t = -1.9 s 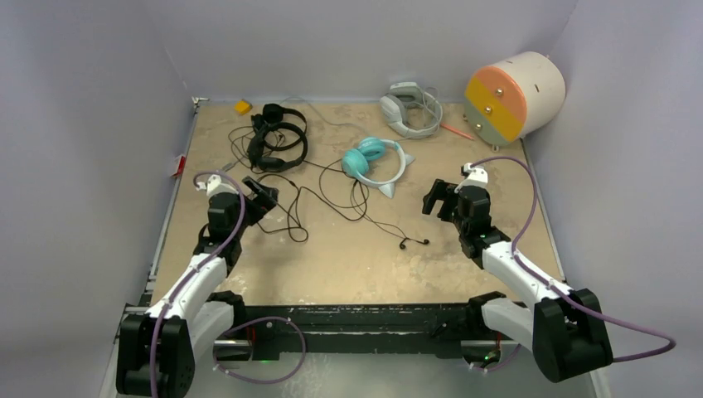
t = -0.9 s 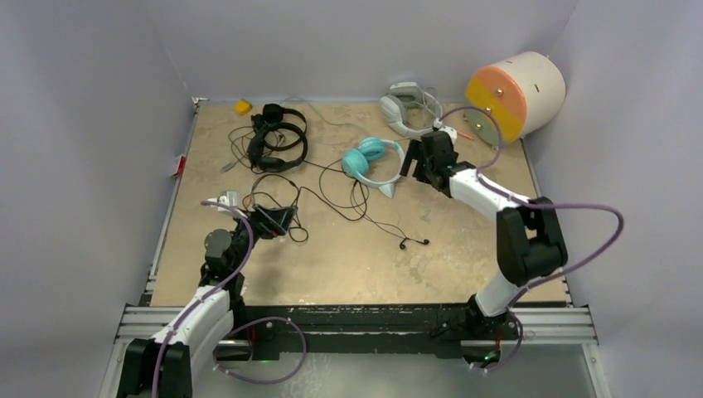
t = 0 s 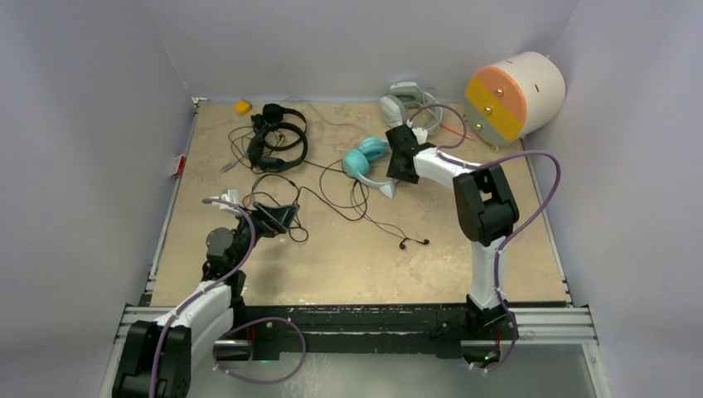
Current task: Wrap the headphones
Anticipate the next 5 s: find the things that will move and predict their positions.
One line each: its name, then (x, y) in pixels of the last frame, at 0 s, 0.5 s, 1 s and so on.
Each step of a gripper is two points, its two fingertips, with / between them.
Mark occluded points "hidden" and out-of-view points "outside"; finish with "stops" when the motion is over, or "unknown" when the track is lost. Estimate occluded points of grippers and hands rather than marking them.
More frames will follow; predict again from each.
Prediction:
teal cat-ear headphones: (376, 165) (394, 181) (424, 165) (466, 137) (477, 151) (478, 162) (458, 161) (443, 158) (460, 144) (475, 135) (480, 140)
robot's left gripper: (280, 207)/(297, 205) (283, 211)/(299, 208) (294, 212)/(309, 213) (308, 192)/(327, 192) (322, 197)/(345, 195) (357, 191)/(373, 210) (379, 207)/(386, 236) (396, 203)/(404, 221) (408, 222)/(409, 223) (439, 249)/(439, 250) (418, 268)/(420, 270)
robot's right gripper: (397, 176)/(410, 179) (424, 184)/(426, 184) (461, 168)/(463, 168) (514, 140)/(516, 141) (577, 160)/(579, 161) (524, 164)/(526, 164) (497, 168)/(499, 169) (482, 164)/(484, 165) (517, 160)/(518, 162) (499, 155)/(500, 157) (506, 161)/(508, 163)

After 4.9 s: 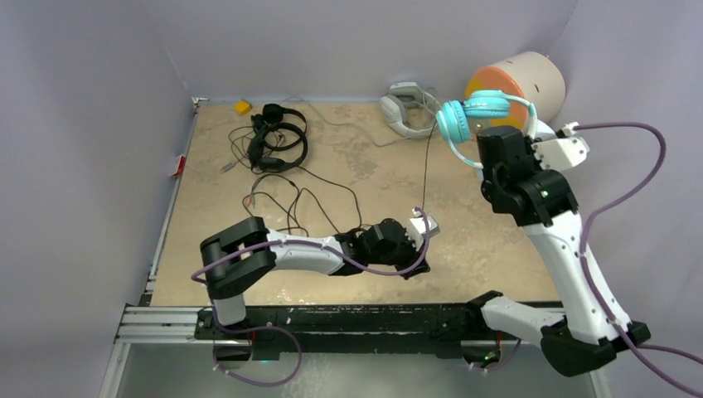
teal cat-ear headphones: (485, 130) (465, 168) (455, 179) (465, 165) (480, 158) (484, 160) (484, 159) (472, 153) (471, 146) (467, 161) (457, 176)
robot's left gripper: (428, 267)/(430, 269) (387, 258)/(390, 261) (338, 233)/(366, 250) (356, 212)/(382, 231) (390, 202)/(412, 224) (381, 206)/(402, 227) (409, 200)/(411, 202) (434, 216)/(434, 216) (447, 241)/(447, 242) (438, 259)/(439, 260) (414, 246)/(415, 247)
robot's right gripper: (513, 157)/(514, 158) (501, 187)/(503, 189) (494, 193)/(496, 194) (501, 172)/(503, 173) (522, 169)/(524, 170) (532, 170)/(534, 171) (528, 171)/(530, 172) (497, 183)/(499, 184) (489, 173)/(489, 175) (510, 170)/(511, 172) (494, 187)/(496, 189)

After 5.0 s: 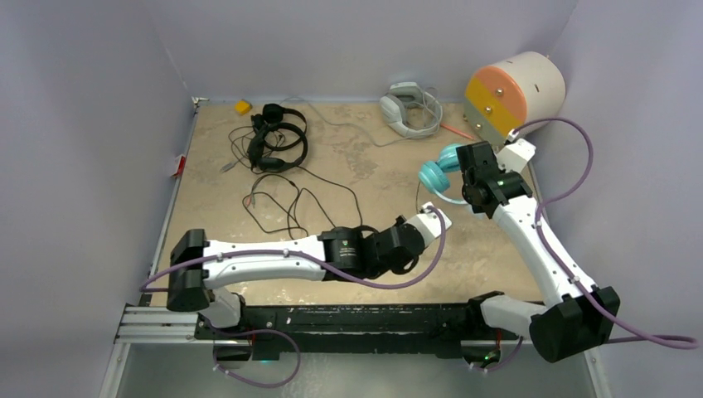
teal cat-ear headphones: (455, 177) (448, 165) (442, 153) (453, 153) (457, 150) (457, 146) (459, 143) (462, 147) (469, 153) (479, 155) (480, 154)
robot's left gripper: (411, 242)/(412, 243) (402, 218)/(403, 219) (406, 232)/(407, 234) (414, 244)/(419, 252) (366, 196)/(390, 213) (383, 177)/(405, 193) (403, 189)/(408, 194) (411, 205)/(412, 206) (432, 233)/(433, 233) (416, 225)/(425, 237) (411, 195)/(423, 205)
robot's right gripper: (492, 188)/(494, 190) (480, 185)/(482, 186) (472, 170)/(474, 171) (475, 177)/(477, 178) (489, 170)/(490, 172) (489, 165)/(491, 167) (493, 163)/(495, 164) (489, 179)/(490, 181) (496, 178)/(496, 180) (501, 186)/(502, 188) (502, 182)/(503, 184)

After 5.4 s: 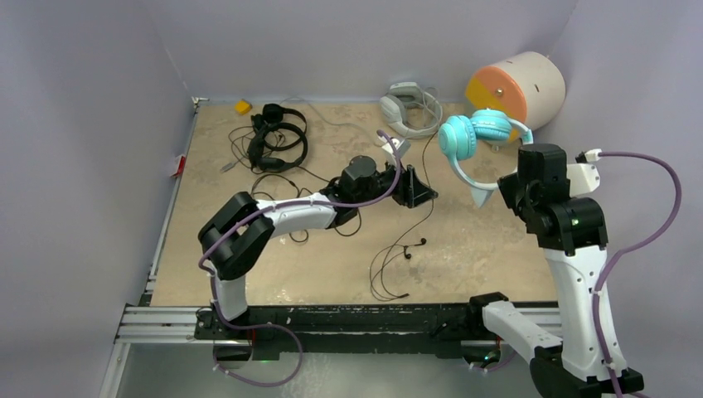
teal cat-ear headphones: (484, 148) (484, 148) (483, 147) (483, 149) (477, 155) (457, 171) (431, 189) (407, 207) (401, 211) (398, 211) (396, 219)
robot's left gripper: (427, 187)/(437, 194) (438, 194)/(440, 196) (436, 201)/(436, 202) (428, 226)/(429, 227) (439, 232)/(440, 233) (424, 221)/(424, 222) (407, 203)/(407, 205) (396, 195)/(397, 196) (388, 195)/(389, 196) (379, 186)/(379, 188) (374, 177)/(376, 179)
robot's right gripper: (507, 180)/(508, 182) (506, 179)/(507, 181) (507, 177)/(508, 179) (514, 176)/(515, 178) (506, 180)/(507, 182) (487, 188)/(488, 190) (460, 197)/(462, 198) (434, 200)/(436, 199) (423, 206)/(424, 206) (423, 204)/(425, 204) (421, 212)/(422, 212)

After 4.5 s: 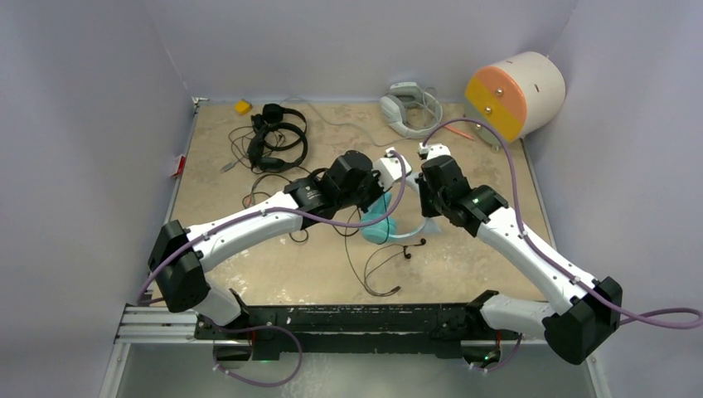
teal cat-ear headphones: (398, 211) (396, 219) (393, 224) (390, 220) (393, 200) (396, 187) (397, 183) (397, 179) (399, 170) (407, 149) (416, 151)
black wired earbuds: (398, 257) (395, 256) (394, 254) (397, 249) (405, 240) (409, 234) stops
robot's left gripper: (379, 186)/(379, 188) (374, 177)/(376, 179) (373, 178)/(374, 179) (356, 165)/(359, 167) (352, 172)/(361, 178) (343, 181)/(360, 196) (363, 185)/(377, 204) (375, 178)/(385, 188) (382, 179)/(382, 180) (384, 206)/(385, 206) (391, 214)/(392, 215)
robot's right gripper: (423, 204)/(425, 204) (421, 212)/(422, 211) (416, 210)/(418, 210) (414, 208)/(416, 207) (425, 191)/(427, 191) (428, 180)/(430, 180) (429, 175)/(431, 175) (429, 171)/(431, 171) (437, 168)/(439, 168) (447, 156)/(449, 157) (461, 161)/(463, 162)

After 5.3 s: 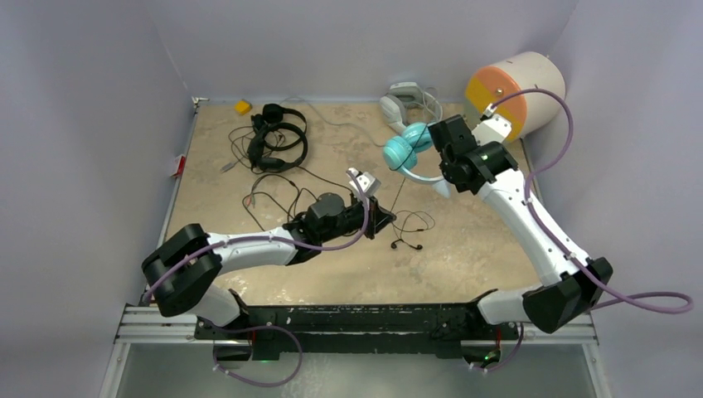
teal cat-ear headphones: (422, 153) (423, 167) (416, 177) (416, 181) (411, 203) (409, 200) (407, 193) (405, 188) (404, 189) (403, 205) (399, 222)
black wired earbuds: (410, 232) (401, 232) (400, 232) (400, 232) (396, 241) stops
robot's left gripper: (394, 215)/(395, 216) (376, 193)/(377, 194) (370, 183)/(371, 184) (373, 184)/(374, 186) (373, 172)/(374, 174) (342, 169)/(350, 174) (326, 186)/(348, 200) (330, 216)/(347, 231) (337, 226)/(338, 227) (345, 155)/(346, 156) (353, 151)/(354, 151)
robot's right gripper: (459, 166)/(461, 167) (458, 174)/(460, 174) (448, 178)/(450, 178) (444, 183)/(446, 183) (442, 197)/(444, 197) (440, 194)/(442, 193) (437, 181)/(439, 181) (437, 179)/(439, 179) (435, 178)/(437, 178) (430, 196)/(432, 196) (423, 206)/(425, 205)

